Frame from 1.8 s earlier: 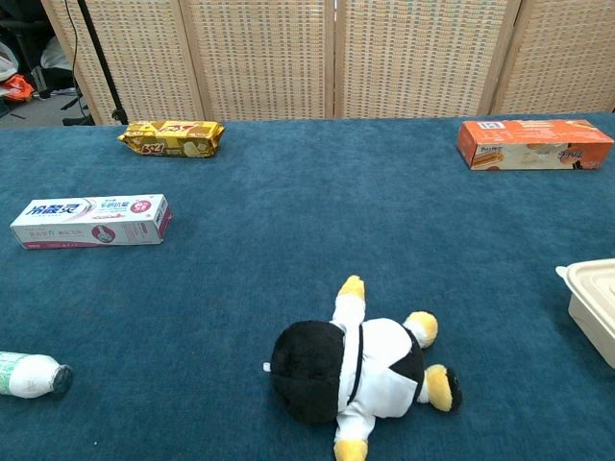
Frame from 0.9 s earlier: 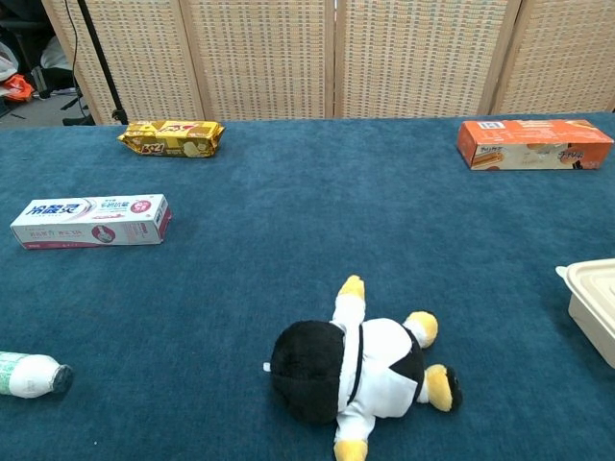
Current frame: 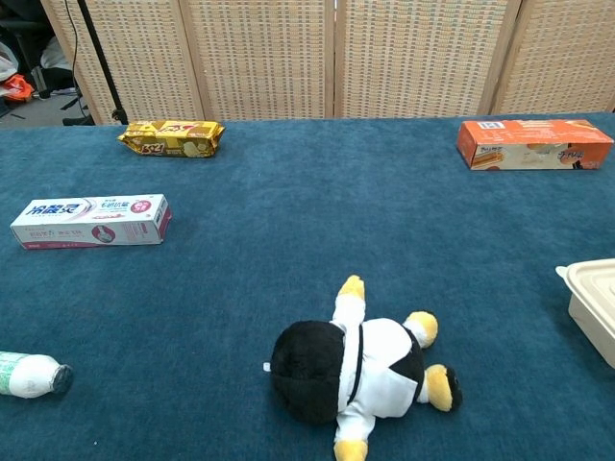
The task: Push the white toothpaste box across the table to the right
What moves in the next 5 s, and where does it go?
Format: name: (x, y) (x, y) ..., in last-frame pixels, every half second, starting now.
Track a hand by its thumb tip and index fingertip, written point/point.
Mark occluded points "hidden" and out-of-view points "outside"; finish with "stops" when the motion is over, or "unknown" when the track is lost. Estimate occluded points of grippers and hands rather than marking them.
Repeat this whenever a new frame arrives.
white toothpaste box: (92, 222) (92, 222) (92, 222) (92, 222) (92, 222) (101, 222) (141, 224) (183, 226) (212, 228) (244, 228) (275, 228)
left robot hand: outside outside outside outside outside (36, 222)/(35, 188) (77, 231)/(79, 196) (118, 236)/(119, 200) (146, 241)/(147, 201) (180, 247)/(179, 204) (213, 249)/(209, 204)

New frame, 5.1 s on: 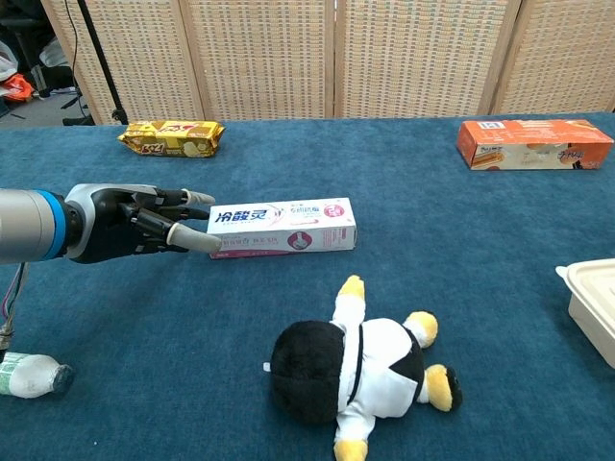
white toothpaste box: (281, 228) (310, 229) (346, 230) (370, 230) stops
left robot hand: (219, 246)/(213, 201) (252, 244)/(242, 200) (293, 251)/(278, 204) (325, 249)/(303, 202) (318, 231)/(298, 183) (195, 203)/(207, 109) (101, 165)/(95, 83) (44, 143)/(29, 67) outside outside outside
right robot hand: outside outside outside outside outside outside outside outside outside (559, 218)/(468, 142) (410, 217)/(333, 166)

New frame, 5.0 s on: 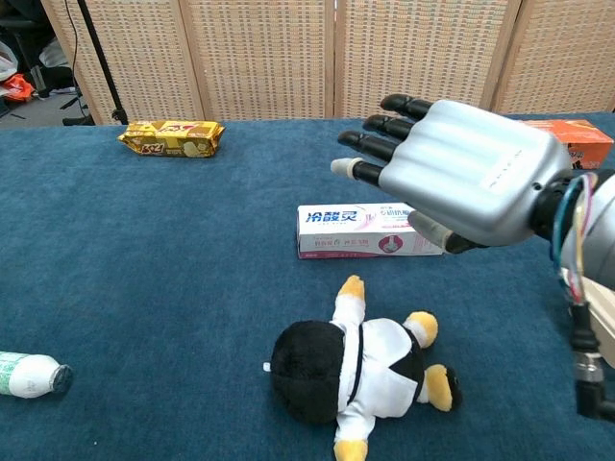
white toothpaste box: (373, 230) (373, 230) (373, 230) (373, 230) (375, 230) (388, 228) (412, 227) (443, 224) (465, 223) (487, 221) (503, 221)
right robot hand: (410, 217)/(333, 166) (341, 244)/(283, 209) (311, 255)/(258, 228) (295, 257)/(246, 235) (314, 250)/(270, 232) (345, 238)/(305, 220) (369, 233)/(330, 213) (402, 223)/(362, 202) (424, 216)/(386, 195) (449, 206)/(412, 186) (467, 198)/(430, 176)

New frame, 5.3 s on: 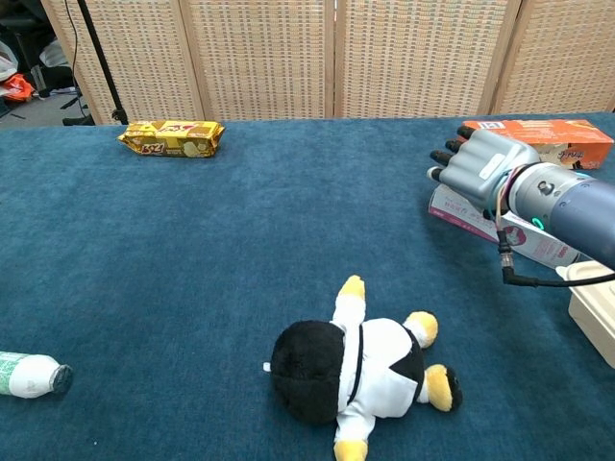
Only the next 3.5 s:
white toothpaste box: (505, 220) (505, 220) (514, 220) (535, 217) (555, 215) stops
right robot hand: (467, 196)/(430, 173) (448, 202)/(409, 181) (473, 207)/(435, 185) (497, 201)/(460, 178) (517, 189)/(483, 168) (513, 184)/(479, 158) (479, 157)/(430, 127) (559, 196)/(504, 123)

